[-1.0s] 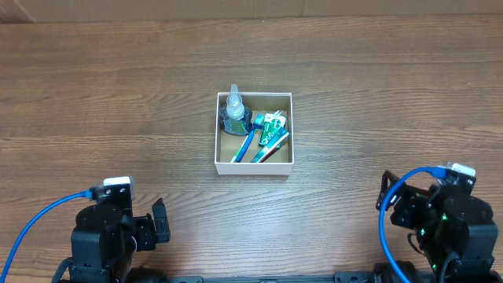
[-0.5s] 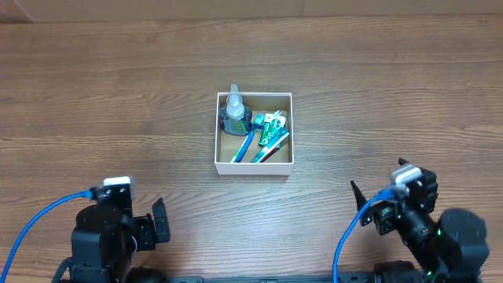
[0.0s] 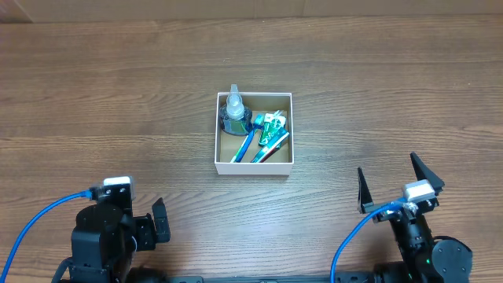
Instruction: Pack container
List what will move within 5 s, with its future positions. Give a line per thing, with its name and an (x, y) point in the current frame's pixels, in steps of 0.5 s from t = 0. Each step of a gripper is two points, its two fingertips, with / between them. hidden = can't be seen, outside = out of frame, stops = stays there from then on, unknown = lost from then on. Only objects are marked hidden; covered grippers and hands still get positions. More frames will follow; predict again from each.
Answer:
robot's left gripper: (112, 207)/(160, 201) (112, 207)/(160, 201) (112, 207)/(160, 201) (112, 207)/(160, 201) (109, 208)/(158, 201) (116, 199)/(159, 189) (115, 157)/(163, 158) (129, 165)/(173, 167) stops
robot's right gripper: (360, 167)/(409, 154) (362, 161)/(406, 159) (357, 166)/(399, 164) stops

